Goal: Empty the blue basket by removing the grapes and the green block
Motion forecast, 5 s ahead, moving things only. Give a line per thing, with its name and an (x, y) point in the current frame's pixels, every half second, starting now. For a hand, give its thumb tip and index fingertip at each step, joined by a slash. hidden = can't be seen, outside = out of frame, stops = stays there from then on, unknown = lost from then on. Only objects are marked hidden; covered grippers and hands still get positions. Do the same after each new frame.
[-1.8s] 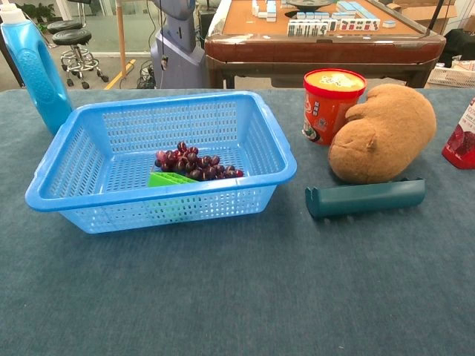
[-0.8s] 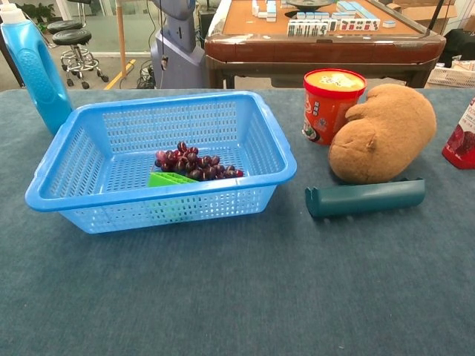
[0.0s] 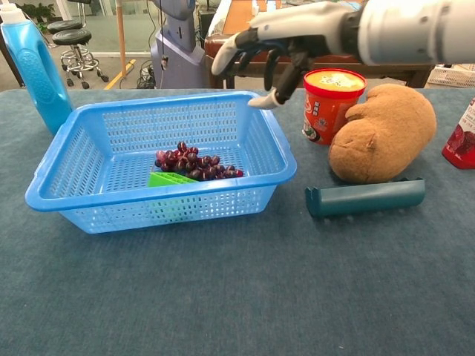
bunch of purple grapes: (196, 164) (196, 164) (196, 164) (196, 164) (198, 166) (200, 162) (202, 129) (256, 70) (327, 63) (312, 120) (291, 154)
right robot hand: (249, 103)/(215, 72) (200, 141)/(176, 112) (191, 162)/(168, 133) (185, 177)/(163, 147) (186, 180)/(165, 153) (183, 172)/(168, 152) (181, 131)/(172, 116) (232, 67)/(222, 48) (308, 54)/(292, 30) (321, 73)/(295, 36) (382, 77)/(348, 23)

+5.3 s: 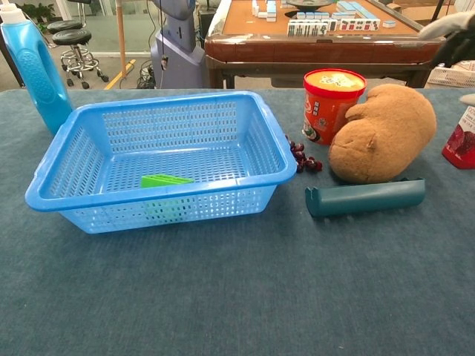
green toy block: (166, 197) (166, 197) (166, 197) (166, 197) (166, 197) (167, 196) (173, 189) (182, 173) stops
left robot hand: outside outside (101, 151)/(154, 86) (118, 162)/(171, 105) (135, 178)/(190, 126) (141, 186)/(196, 133) (152, 177)/(199, 125) (154, 148)/(191, 96) (145, 178)/(196, 129) (156, 184)/(198, 148) (163, 182)/(192, 161)

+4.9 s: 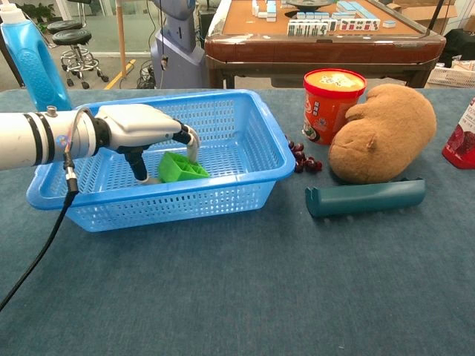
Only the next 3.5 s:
green toy block: (182, 173) (183, 173) (164, 134) (91, 98) (36, 103) (21, 122) (2, 148) (7, 148)
left robot hand: (162, 182)/(192, 160) (166, 181)/(190, 162) (145, 144)/(166, 119) (73, 113)/(91, 80) (19, 119)/(31, 87) (0, 130)/(21, 108) (0, 119)/(19, 69) outside

